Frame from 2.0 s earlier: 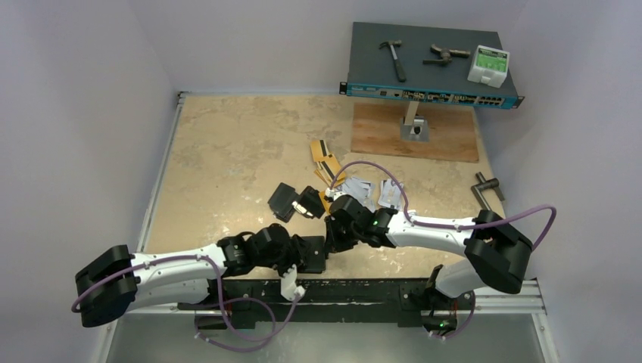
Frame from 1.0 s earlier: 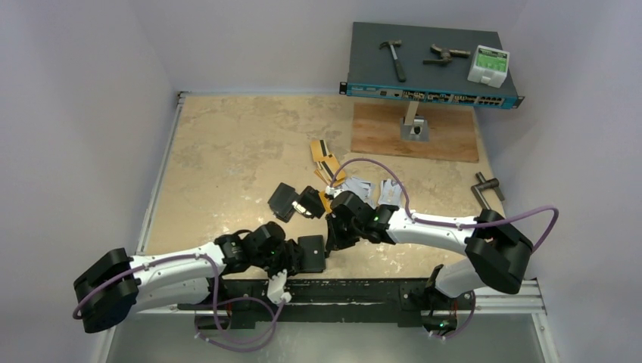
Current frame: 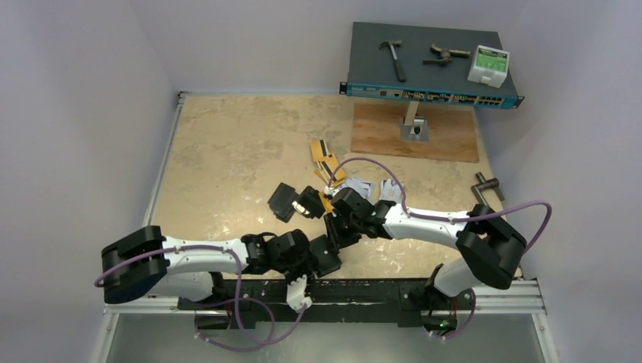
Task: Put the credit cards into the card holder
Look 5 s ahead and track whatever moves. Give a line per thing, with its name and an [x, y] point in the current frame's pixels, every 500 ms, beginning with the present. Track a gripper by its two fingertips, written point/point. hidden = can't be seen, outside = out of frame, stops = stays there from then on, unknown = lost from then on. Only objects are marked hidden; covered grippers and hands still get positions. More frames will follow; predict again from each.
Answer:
robot's right gripper: [329, 247]/[335, 245] [332, 244]/[334, 243] [335, 243]/[336, 243] [330, 244]/[331, 243] [325, 247]/[326, 247] [321, 247]/[322, 247] [322, 247]/[323, 246] [325, 247]/[329, 245] stops

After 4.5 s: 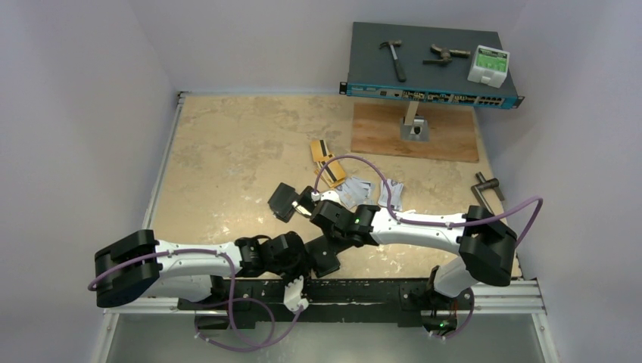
robot's right gripper: [331, 246]/[335, 245] [332, 247]/[333, 247] [327, 248]/[328, 247] [324, 250]/[325, 249] [322, 251]/[324, 250] [322, 251]/[323, 250] [321, 254]/[322, 254] [320, 253]/[328, 249] [324, 253]/[334, 248] stops

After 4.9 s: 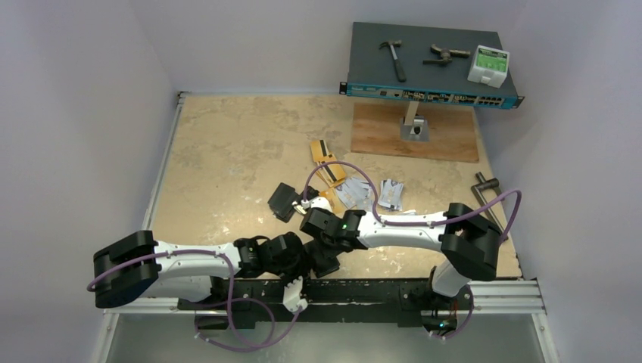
robot's left gripper: [314, 262]/[312, 263] [314, 262]/[312, 263] [314, 262]/[312, 263] [314, 262]/[312, 263] [314, 262]/[312, 263] [313, 262]/[311, 264] [313, 262]/[311, 264] [311, 262]/[309, 264] [308, 261]/[306, 262] [301, 261]/[300, 262] [272, 252]/[272, 254]
robot's right gripper: [325, 251]/[332, 248] [328, 249]/[330, 248] [327, 250]/[328, 249] [326, 251]/[327, 251] [324, 252]/[325, 251] [323, 252]/[324, 251] [322, 253]/[323, 252] [321, 254]/[322, 253] [319, 256]/[320, 255] [318, 256]/[319, 255] [310, 261]/[319, 255]

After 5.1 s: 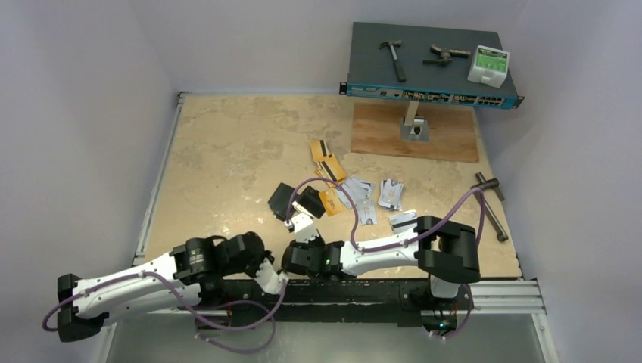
robot's left gripper: [261, 245]/[260, 246] [244, 209]/[245, 210] [242, 208]/[244, 211] [246, 208]/[248, 210] [251, 219]/[252, 220] stops
robot's right gripper: [310, 261]/[318, 256] [307, 267]/[319, 262] [323, 283]/[338, 274] [335, 272]/[346, 267] [327, 265]/[337, 261] [327, 261]/[331, 260] [325, 260]/[330, 258] [328, 259]/[333, 257] [330, 257]/[332, 257] stops

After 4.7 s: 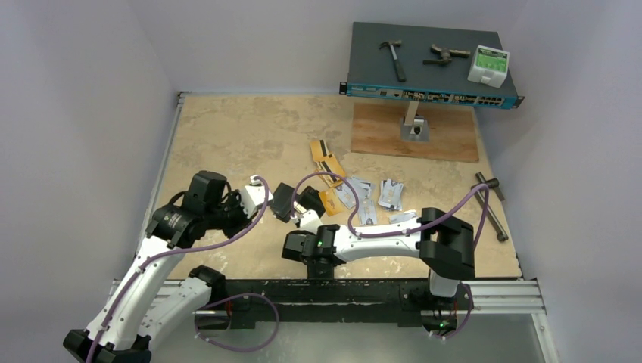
robot's left gripper: [252, 223]/[252, 224] [252, 222]/[252, 224] [252, 222]/[252, 223] [251, 222]/[252, 223] [250, 221]/[250, 222] [249, 220]/[249, 221] [246, 215]/[246, 216] [244, 210]/[245, 211] [241, 204]/[243, 206] [243, 198]/[244, 199] [236, 188]/[245, 195]
robot's right gripper: [328, 260]/[329, 259] [325, 260]/[327, 259] [325, 261]/[327, 261] [325, 262]/[326, 261] [325, 264]/[326, 263] [326, 265]/[327, 264] [326, 267]/[327, 265] [326, 268]/[327, 265] [319, 270]/[337, 250] [304, 239]/[334, 224] [374, 194]/[406, 197]

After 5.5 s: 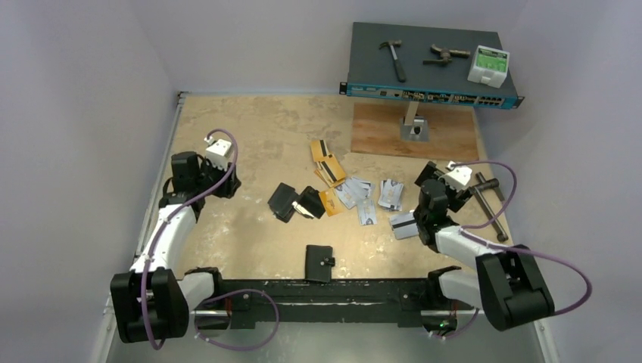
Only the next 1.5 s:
robot's left gripper: [229, 179]/[239, 182] [232, 169]/[242, 172] [228, 176]/[255, 184] [223, 162]/[251, 171]
robot's right gripper: [432, 171]/[459, 187] [427, 156]/[455, 168] [422, 156]/[450, 166] [422, 155]/[451, 164]

